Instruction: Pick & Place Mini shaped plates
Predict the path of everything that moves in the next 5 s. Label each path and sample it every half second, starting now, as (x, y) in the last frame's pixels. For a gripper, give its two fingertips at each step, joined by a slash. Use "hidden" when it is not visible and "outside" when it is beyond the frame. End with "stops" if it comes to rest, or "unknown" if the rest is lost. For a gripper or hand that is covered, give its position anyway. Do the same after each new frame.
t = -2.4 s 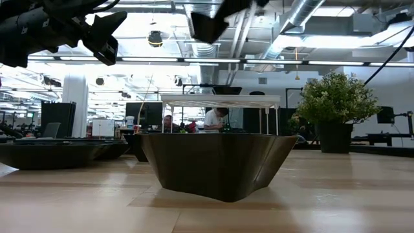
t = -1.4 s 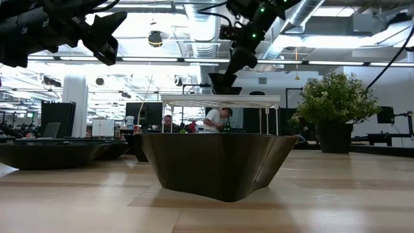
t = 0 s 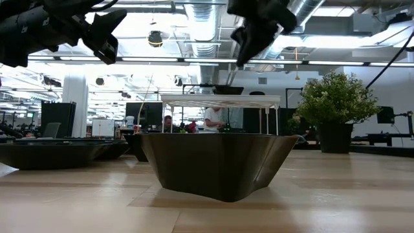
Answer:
black star-shaped mini bowl: hidden hidden hidden hidden hidden hidden hidden (224, 96) (226, 45) (228, 74) (228, 80)
robot's left gripper: (126, 29)/(110, 14) (125, 28)/(110, 13) (125, 28)/(110, 13) (124, 21)/(109, 6) (124, 21)/(109, 5) (129, 34)/(116, 19) (126, 49)/(113, 35) (117, 37)/(103, 21) stops
robot's right gripper: (239, 65)/(237, 66) (233, 85)/(229, 84) (229, 87)/(226, 87) (229, 132)/(221, 127) (231, 150)/(222, 143) (228, 148)/(226, 146) (228, 146)/(228, 146) (238, 91)/(238, 91) (231, 41)/(231, 41) (231, 74)/(231, 74) (230, 77)/(230, 77)

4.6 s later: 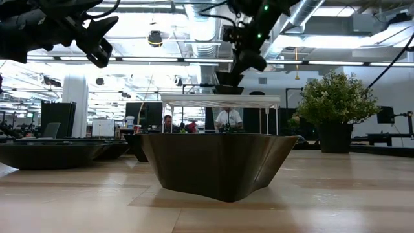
black star-shaped mini bowl: (228, 80) (228, 80) (228, 86) (228, 91) stops
robot's right gripper: (230, 77)/(230, 77) (230, 77)/(230, 77) (230, 78)/(230, 77) (229, 72)/(230, 69) (220, 50)/(220, 48) (234, 74)/(233, 71) (231, 22)/(232, 24) (217, 33)/(215, 38) (232, 63)/(232, 68) (241, 91)/(241, 98) (234, 109)/(234, 115)

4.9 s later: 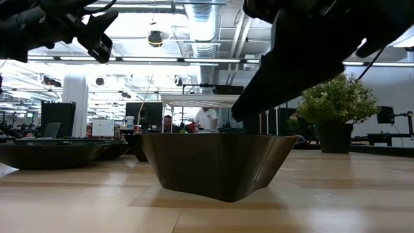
black star-shaped mini bowl: (217, 164) (217, 164) (217, 164) (216, 140) (208, 80) (213, 80) (218, 81) (223, 81) (226, 85) (227, 87) (227, 89)
robot's right gripper: (235, 110)/(235, 116) (237, 139)/(236, 141) (237, 140)/(236, 142) (240, 143)/(240, 143) (223, 75)/(223, 75) (230, 25)/(230, 25) (239, 65)/(239, 65) (232, 78)/(232, 78) (237, 82)/(237, 82) (237, 74)/(241, 76) (235, 30)/(238, 32)

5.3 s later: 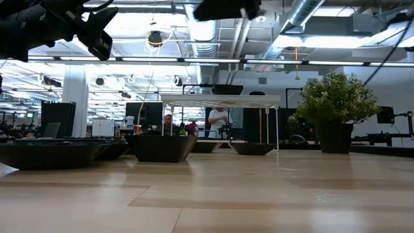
black star-shaped mini bowl: (160, 148) (160, 148) (160, 148) (160, 148) (160, 148) (160, 148) (160, 146) (163, 129) (177, 146) stops
robot's left gripper: (117, 25)/(102, 10) (117, 26)/(102, 12) (117, 35)/(102, 23) stops
robot's right gripper: (197, 16)/(200, 17) (161, 58)/(165, 55) (150, 72)/(151, 71) (158, 87)/(160, 85) (153, 121)/(157, 114) (153, 126)/(154, 120) (156, 130)/(158, 125) (151, 153)/(152, 145) (146, 150)/(148, 142) (159, 122)/(163, 113) (153, 128)/(159, 122)

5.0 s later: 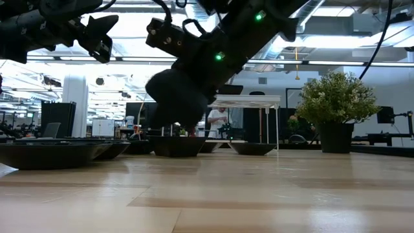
black star-shaped mini bowl: (177, 146) (177, 146) (177, 146) (174, 146) (169, 143) (182, 111) (203, 58) (214, 59) (221, 74) (228, 89) (228, 89)
robot's right gripper: (153, 128)/(159, 122) (151, 137)/(159, 133) (158, 144)/(165, 139) (160, 143)/(164, 141) (162, 142)/(162, 142) (178, 109)/(178, 109) (207, 44)/(207, 44) (224, 64)/(224, 64) (227, 72)/(227, 72) (231, 76)/(231, 74) (235, 70)/(237, 68)

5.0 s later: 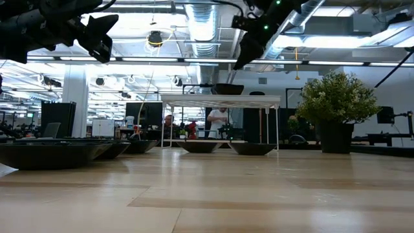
robot's left gripper: (117, 33)/(102, 20) (117, 32)/(102, 19) (117, 30)/(102, 17) (117, 26)/(102, 13) (117, 17)/(101, 4) (127, 25)/(117, 16) (144, 79)/(140, 75) (144, 103)/(139, 99) (141, 119)/(138, 116) (131, 141)/(127, 142) (119, 153)/(113, 156)
robot's right gripper: (235, 70)/(237, 68) (245, 59)/(245, 59) (233, 68)/(234, 68) (209, 87)/(211, 85) (226, 86)/(225, 82) (244, 83)/(241, 78) (249, 84)/(245, 83) (235, 109)/(232, 107) (239, 113)/(238, 111) (242, 108)/(239, 106) (245, 100)/(241, 100)

